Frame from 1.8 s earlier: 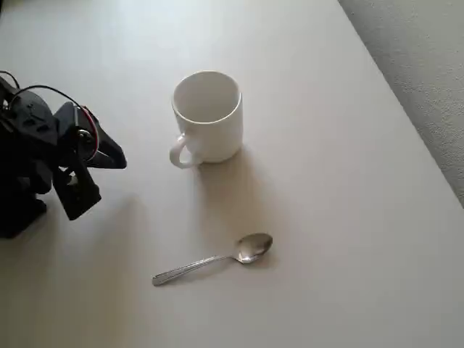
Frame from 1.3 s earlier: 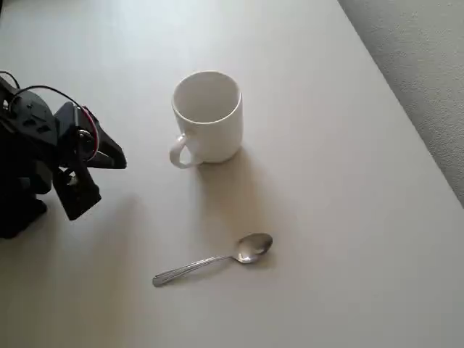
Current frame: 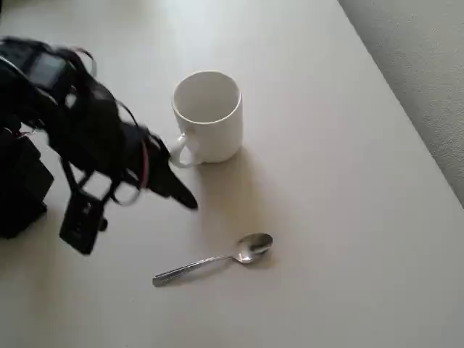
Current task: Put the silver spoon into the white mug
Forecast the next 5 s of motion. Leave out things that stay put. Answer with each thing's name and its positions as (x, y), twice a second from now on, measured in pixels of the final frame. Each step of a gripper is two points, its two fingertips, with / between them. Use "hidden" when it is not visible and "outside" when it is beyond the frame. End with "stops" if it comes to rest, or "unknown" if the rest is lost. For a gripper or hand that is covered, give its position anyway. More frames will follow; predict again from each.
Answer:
silver spoon: (215, 259) (215, 259) (215, 259) (214, 259) (212, 257) (208, 263) (204, 254) (196, 200) (184, 156) (172, 118) (179, 117)
gripper: (172, 197)/(194, 208) (186, 233)/(209, 256) (198, 249)/(221, 275) (201, 255)/(224, 281) (204, 261)/(220, 280) (205, 269)/(207, 272) (202, 260)/(204, 263) (201, 208)/(204, 210) (169, 114)/(173, 115) (169, 109)/(173, 109) (182, 121)/(185, 121)

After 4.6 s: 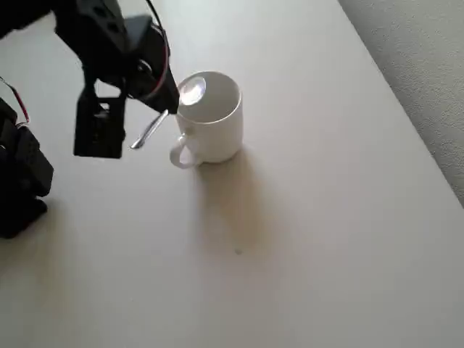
silver spoon: (170, 110) (181, 118) (217, 130) (212, 132) stops
gripper: (171, 115)/(175, 115) (183, 121)/(186, 121) (153, 97)/(204, 82) (109, 114)/(109, 114) (122, 178)/(122, 178) stops

